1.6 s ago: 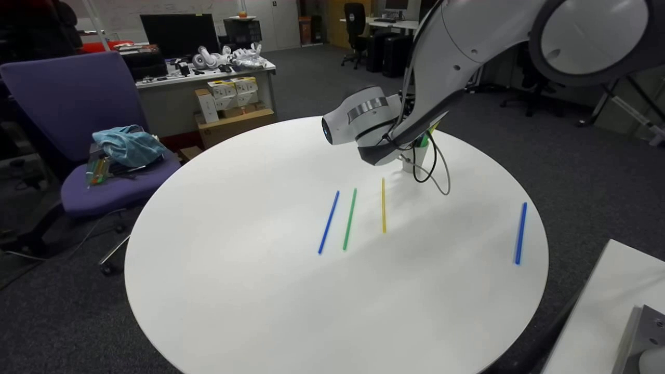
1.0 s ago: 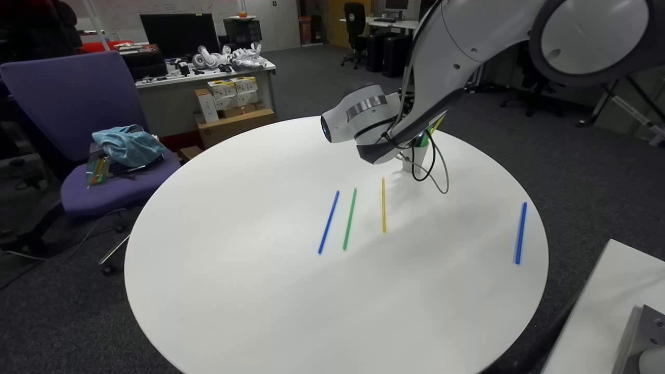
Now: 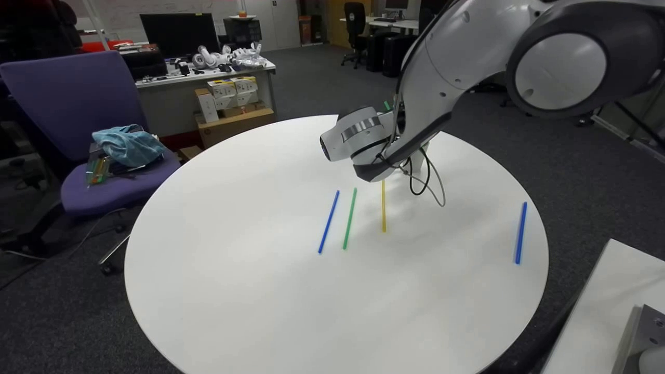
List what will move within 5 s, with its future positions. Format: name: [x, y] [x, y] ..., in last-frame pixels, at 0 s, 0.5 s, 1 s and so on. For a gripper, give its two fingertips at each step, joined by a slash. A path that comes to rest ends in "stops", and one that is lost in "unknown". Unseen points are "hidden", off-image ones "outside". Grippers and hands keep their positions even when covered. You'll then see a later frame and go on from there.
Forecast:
gripper: [433, 107]/[433, 107] [436, 112]/[428, 105] [436, 114]/[418, 98] [435, 103]/[417, 86] [431, 87]/[413, 72] [431, 73]/[409, 60] [437, 99]/[410, 87] [467, 149]/[434, 140] [490, 207]/[453, 201] [491, 211]/[453, 206] [493, 212]/[455, 207]

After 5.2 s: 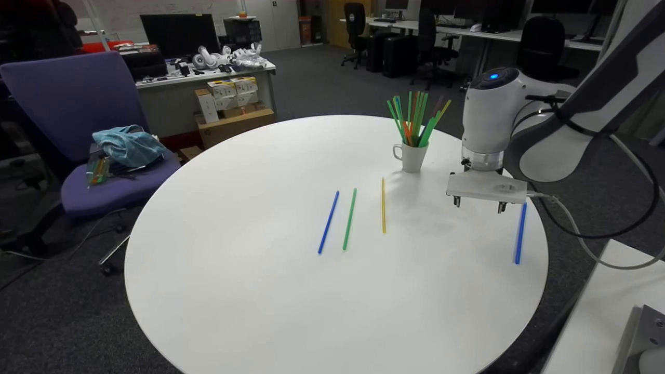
blue straw: [522, 233] [522, 233] [522, 233] [522, 233] [522, 233] [522, 233] [522, 233] [514, 229] [492, 222] [475, 217] [467, 214]
gripper: [496, 210]/[458, 205] [513, 217]/[474, 213] [531, 227]/[490, 222] [533, 240]/[493, 232] [532, 242]/[493, 234] [532, 240]/[494, 231] [526, 239]/[496, 231] [516, 238]/[507, 235] [511, 235]/[511, 235] [504, 230]/[503, 230] [504, 228]/[484, 222]

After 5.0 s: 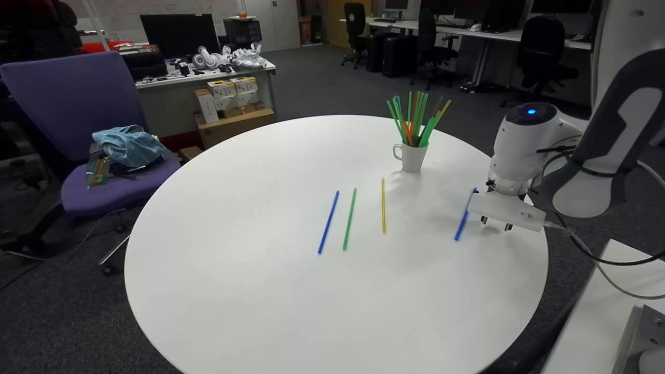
blue straw: [467, 214] [468, 214] [468, 214] [468, 214] [468, 215] [469, 215] [473, 216] [477, 217] [477, 217] [477, 217] [483, 218]
gripper: [504, 228]/[484, 222] [500, 221]/[466, 210] [475, 226]/[443, 215] [470, 230]/[444, 220] [457, 225]/[450, 221] [455, 224]/[450, 221] [464, 225]/[441, 215] [470, 213]/[440, 200] [474, 202]/[443, 189] [510, 242]/[473, 236] [515, 225]/[478, 219]

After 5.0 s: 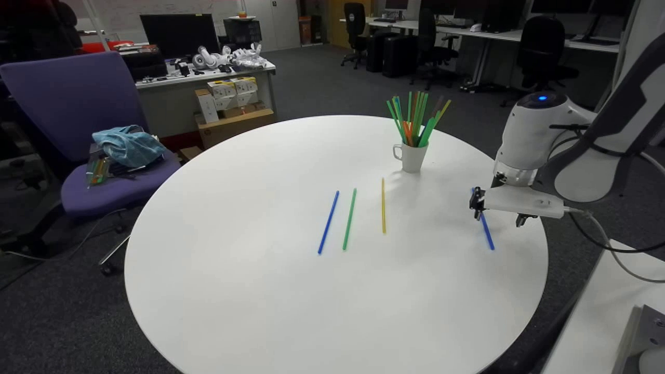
blue straw: [483, 218] [482, 218] [482, 218] [482, 218] [486, 217] [485, 208] [473, 185] [451, 174] [427, 168] [415, 147] [412, 120]
gripper: [515, 225]/[478, 219] [504, 224]/[468, 217] [503, 228]/[467, 221] [505, 233]/[472, 226] [492, 231]/[481, 229] [483, 223]/[483, 223] [470, 188]/[470, 188] [442, 218]/[441, 218] [408, 193]/[407, 192] [404, 143]/[404, 143] [407, 120]/[406, 119]

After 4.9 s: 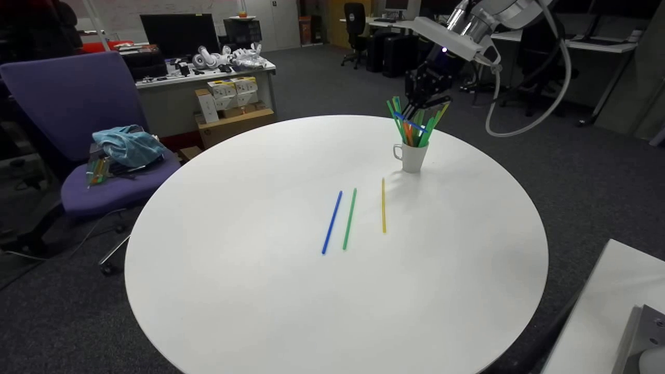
blue straw: [414, 124] [409, 111] [405, 99] [413, 87] [420, 92] [426, 98] [425, 91] [424, 84] [423, 82] [419, 95] [419, 110]
gripper: [405, 122]/[405, 122] [407, 116]/[407, 116] [398, 91]/[398, 90] [408, 75]/[408, 75] [417, 74]/[417, 73] [424, 92]/[424, 92] [427, 105]/[427, 104] [428, 92]/[428, 92] [423, 69]/[423, 69] [420, 88]/[420, 88] [419, 101]/[419, 101]

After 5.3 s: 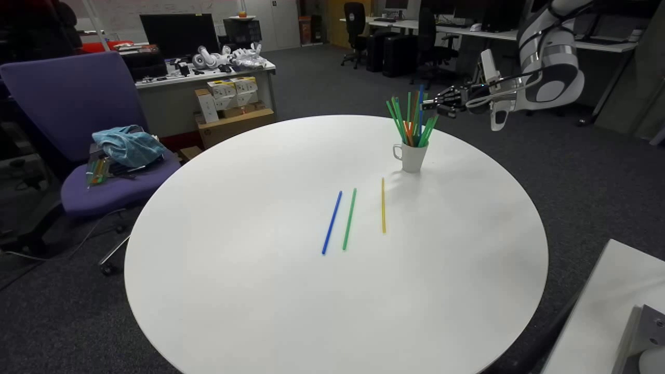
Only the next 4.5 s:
gripper: [420, 109]/[420, 109] [419, 115]/[419, 111] [421, 102]/[422, 85] [426, 94]/[425, 69] [411, 97]/[400, 68] [409, 128]/[383, 105] [428, 172]/[395, 161] [429, 172]/[395, 162] [420, 172]/[388, 162] [414, 181]/[382, 174]

